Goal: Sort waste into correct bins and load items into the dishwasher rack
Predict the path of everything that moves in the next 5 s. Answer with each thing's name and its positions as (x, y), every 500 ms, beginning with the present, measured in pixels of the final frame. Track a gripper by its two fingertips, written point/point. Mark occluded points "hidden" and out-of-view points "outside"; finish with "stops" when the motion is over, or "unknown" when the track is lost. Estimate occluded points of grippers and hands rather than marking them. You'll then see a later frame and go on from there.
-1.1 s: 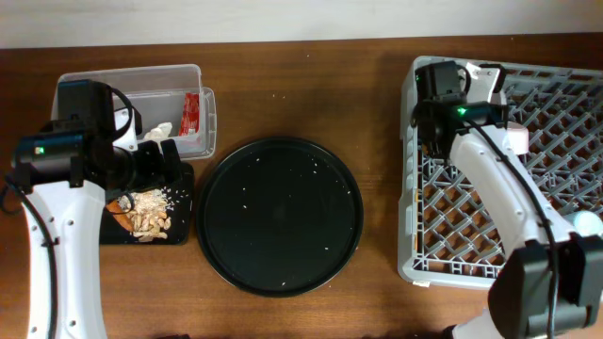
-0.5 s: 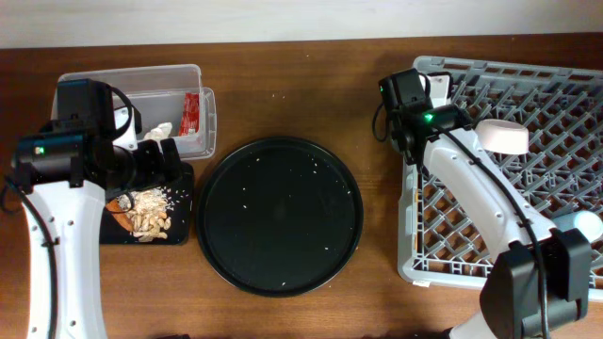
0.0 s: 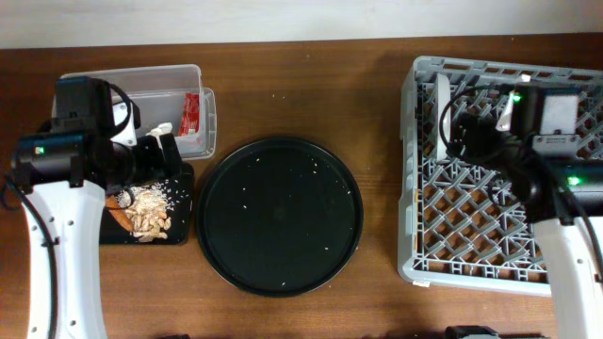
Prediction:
robot's left gripper: (129, 179)/(180, 162) (167, 199)/(217, 190) (157, 226)/(209, 220) (147, 230)/(202, 226) (147, 230)/(202, 226) (147, 230)/(202, 226) (147, 230)/(202, 226) (147, 230)/(202, 226) (137, 240)/(193, 234) (145, 209)/(199, 206) (157, 213)/(210, 216)
robot's right gripper: (455, 130)/(508, 143) (418, 186)/(463, 191) (431, 218)/(481, 216) (435, 222)/(487, 219) (420, 214)/(471, 201) (415, 216)/(465, 206) (421, 214)/(472, 207) stops

